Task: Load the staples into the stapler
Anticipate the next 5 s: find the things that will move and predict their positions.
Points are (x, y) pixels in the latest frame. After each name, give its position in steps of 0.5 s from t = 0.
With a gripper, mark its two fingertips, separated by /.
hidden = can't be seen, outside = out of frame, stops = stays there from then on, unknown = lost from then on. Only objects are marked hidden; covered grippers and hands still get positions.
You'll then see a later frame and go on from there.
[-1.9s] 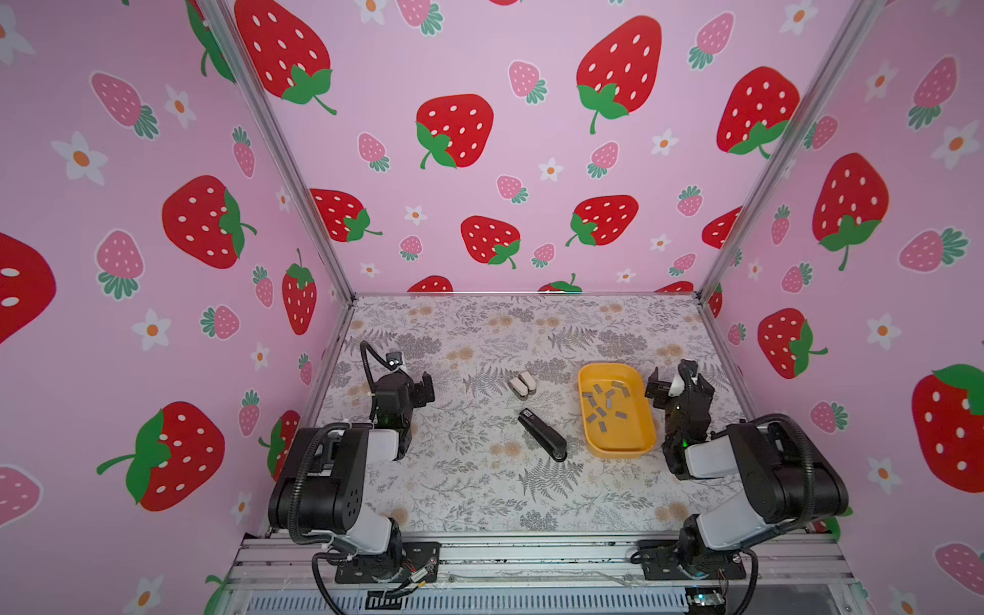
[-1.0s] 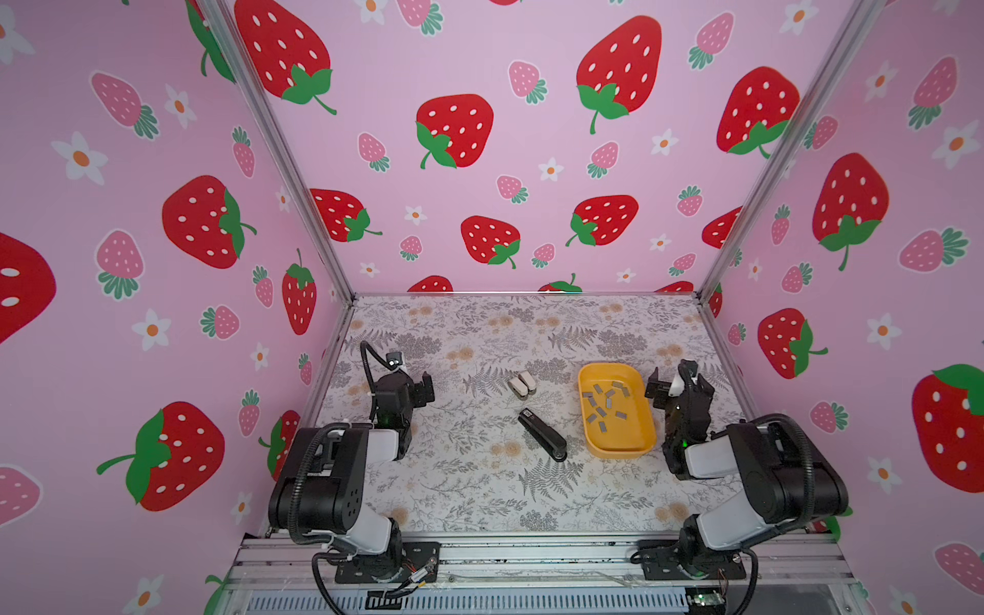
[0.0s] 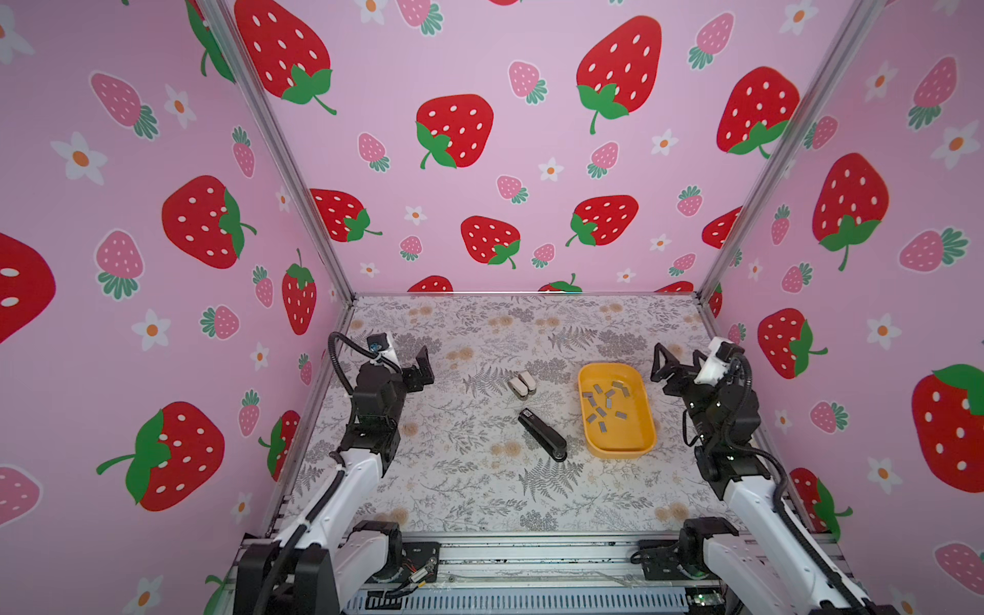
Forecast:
left gripper: (403, 352)/(424, 346) (398, 326)/(437, 320) (492, 366)/(515, 387) (534, 418)/(525, 442) (555, 427)/(537, 440) (555, 433)/(539, 443) (555, 437)/(541, 447) (556, 436)/(542, 446) (555, 434)/(543, 446) (544, 432)/(537, 447) (536, 431)/(533, 448)
right gripper: (657, 344)/(696, 352) (637, 360)/(672, 358) (633, 380)/(669, 377) (639, 390)/(676, 390) (642, 387)/(677, 389) (646, 379)/(675, 381) (644, 379)/(668, 382) (641, 379)/(666, 385) (640, 379)/(665, 387) (623, 393)/(647, 392) (596, 411)/(618, 404)

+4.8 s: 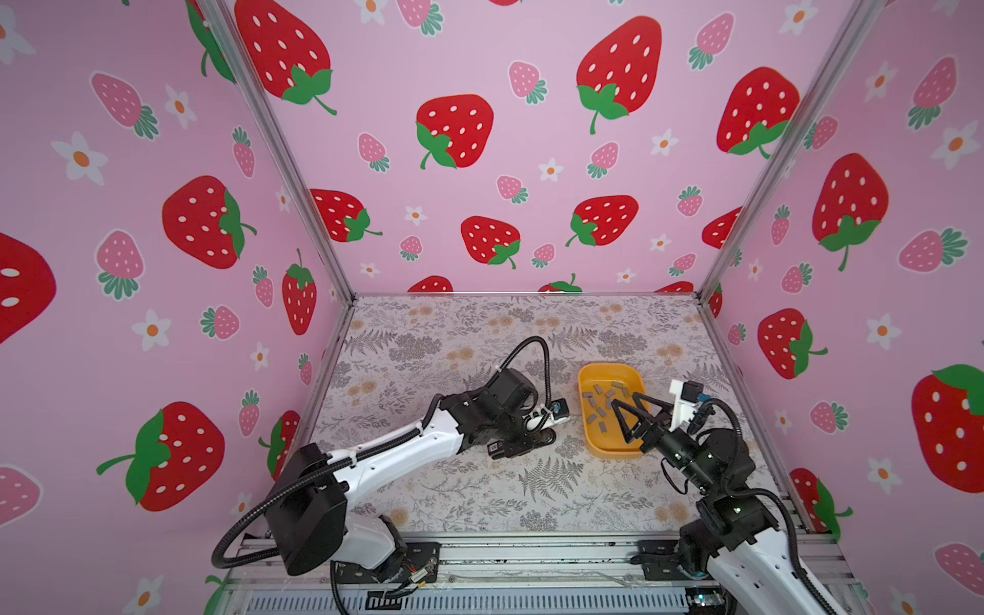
black stapler: (523, 443) (526, 444) (527, 445) (527, 446) (527, 447) (527, 446) (524, 447) (519, 451) (523, 455) (525, 455) (522, 466)
left gripper: (537, 430)/(534, 447) (536, 432)/(532, 448) (535, 433)/(532, 450) (534, 434)/(531, 451) (533, 435)/(530, 452) (529, 436)/(527, 453) (517, 438)/(515, 455) (503, 442)/(500, 459) (507, 444)/(503, 461) (516, 446)/(511, 462) (521, 455)/(515, 471)
right gripper: (612, 401)/(635, 395) (578, 421)/(598, 414) (560, 432)/(578, 424) (556, 435)/(571, 426) (552, 438)/(566, 427) (552, 438)/(564, 425) (550, 437)/(559, 424) (548, 438)/(553, 426) (554, 437)/(563, 426) (561, 433)/(578, 424) (543, 468)/(561, 453)

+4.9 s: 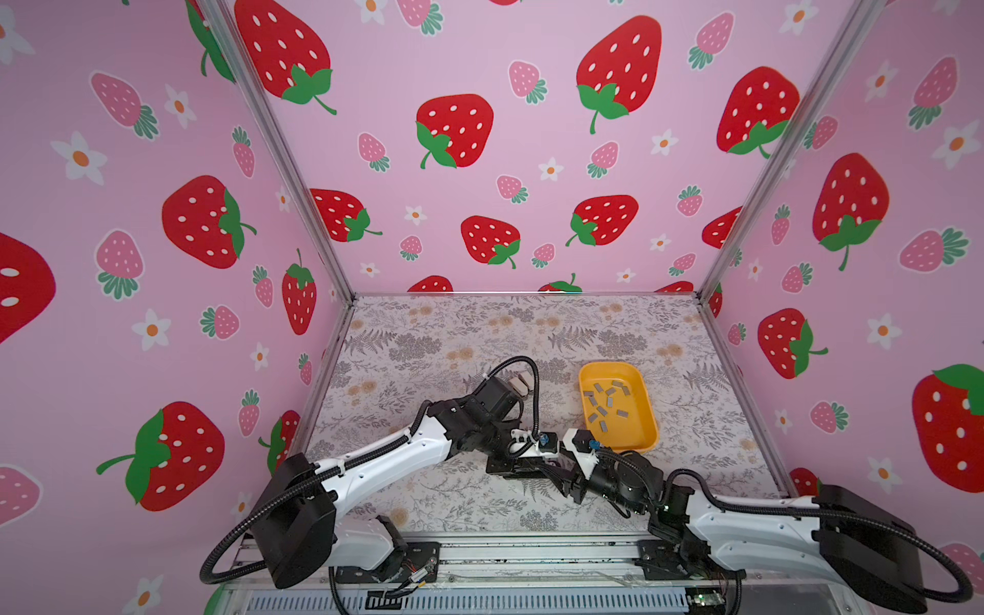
black stapler: (523, 466) (520, 468) (518, 471) (515, 472) (514, 470) (515, 468) (520, 466) (523, 464) (524, 460) (522, 453) (519, 443)
left gripper: (521, 455)/(515, 470) (519, 457)/(512, 472) (516, 459)/(510, 473) (514, 460)/(508, 474) (508, 456)/(503, 470) (499, 447)/(495, 461) (492, 436)/(489, 450) (488, 428)/(486, 444) (484, 419)/(485, 433) (458, 399)/(467, 405) (420, 374)/(438, 369)
right gripper: (543, 467)/(561, 452) (541, 473)/(557, 458) (540, 478)/(552, 465) (535, 482)/(546, 469) (533, 483)/(543, 470) (535, 483)/(545, 471) (542, 486)/(552, 473) (551, 488)/(560, 476) (553, 488)/(563, 477) (550, 485)/(560, 475) (544, 482)/(555, 473)

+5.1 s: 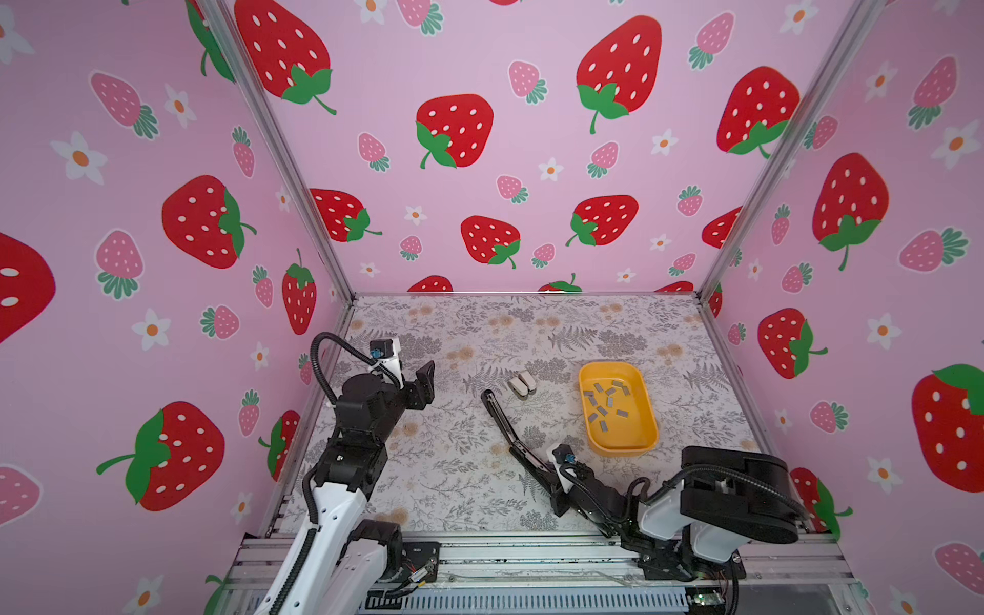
black stapler: (518, 441) (510, 443) (501, 444) (495, 440) (490, 435) stops
left gripper: (412, 369)/(432, 361) (446, 379)/(466, 377) (481, 389)/(501, 393) (475, 390)/(493, 392) (460, 388)/(475, 387) (447, 390)/(461, 385) (442, 402)/(459, 396) (438, 413)/(457, 406) stops
right gripper: (543, 481)/(553, 472) (528, 478)/(539, 471) (513, 476)/(526, 469) (505, 473)/(518, 468) (499, 471)/(512, 466) (496, 464)/(510, 458) (508, 441)/(521, 429) (521, 418)/(532, 399) (521, 406)/(528, 378) (512, 400)/(514, 363) (507, 392)/(505, 355)

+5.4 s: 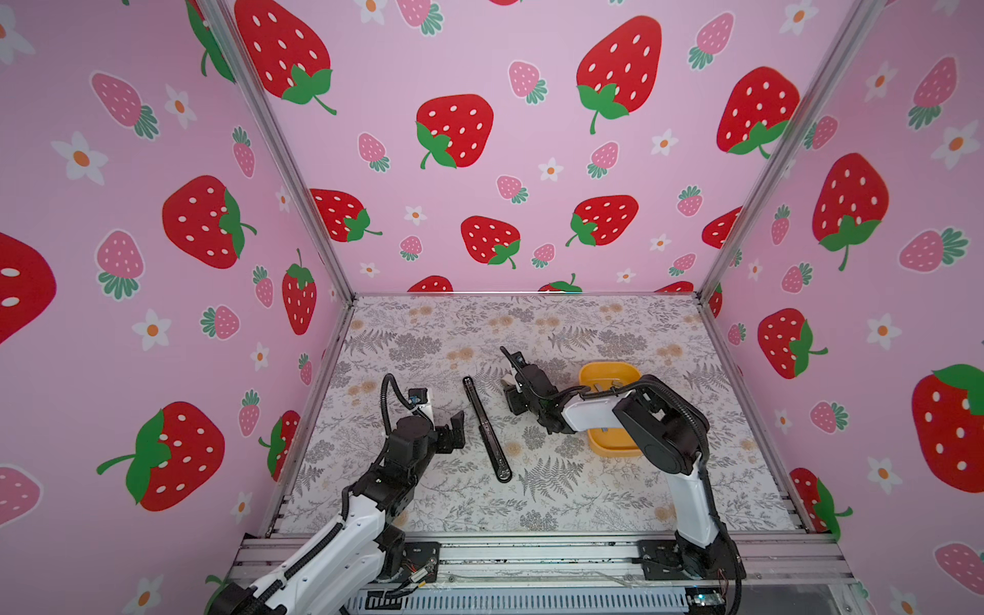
small beige stapler: (510, 387) (514, 393) (521, 422) (519, 441) stops
left gripper: (443, 418)/(463, 411) (448, 419)/(466, 412) (468, 414)/(487, 410) (498, 395)/(515, 412) (509, 419)/(517, 437) (518, 428)/(522, 445) (524, 430)/(526, 446) (528, 430)/(529, 445) (525, 430)/(525, 444) (518, 430)/(517, 445) (518, 434)/(517, 448)
right gripper: (504, 387)/(503, 349) (509, 397)/(508, 362) (520, 429)/(523, 397) (521, 451)/(525, 421) (529, 445)/(535, 418) (544, 432)/(559, 408) (565, 422)/(586, 403) (572, 423)/(593, 406) (562, 425)/(584, 408) (542, 429)/(564, 413) (538, 432)/(554, 417)

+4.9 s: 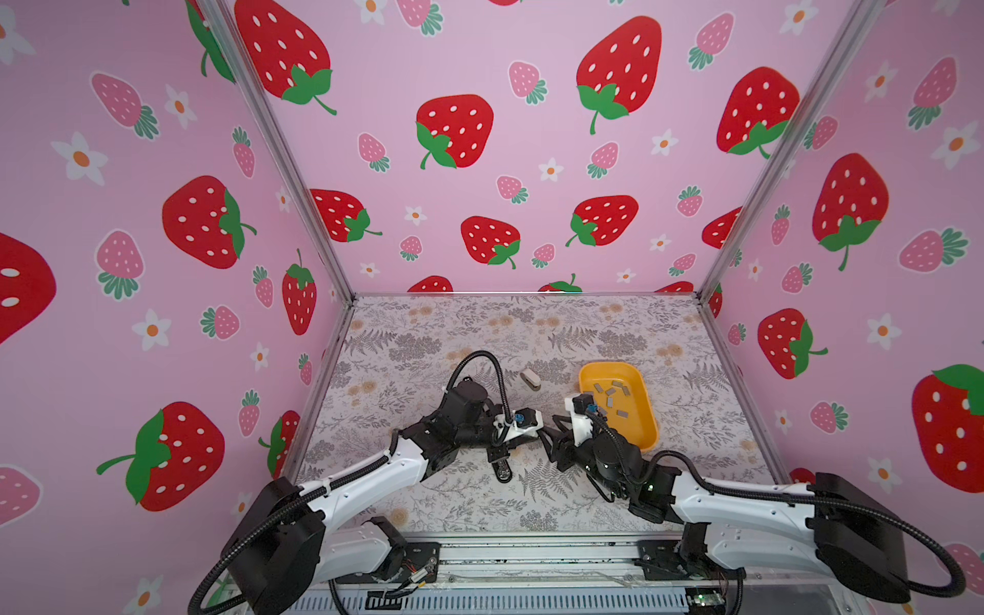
left gripper: (518, 434)/(517, 447) (520, 435)/(518, 449) (520, 435)/(518, 449) (520, 435)/(518, 449) (520, 434)/(518, 449) (520, 432)/(519, 448) (520, 431)/(519, 446) (520, 429)/(520, 444) (522, 429)/(522, 444) (526, 435)/(526, 450) (533, 443)/(533, 458)
right gripper: (538, 432)/(555, 417) (540, 434)/(552, 418) (541, 435)/(553, 423) (541, 435)/(552, 424) (547, 443)/(557, 432) (544, 442)/(553, 431) (539, 441)/(549, 430) (534, 440)/(544, 429) (541, 444)/(560, 428) (537, 464)/(562, 429) (523, 476)/(543, 434)

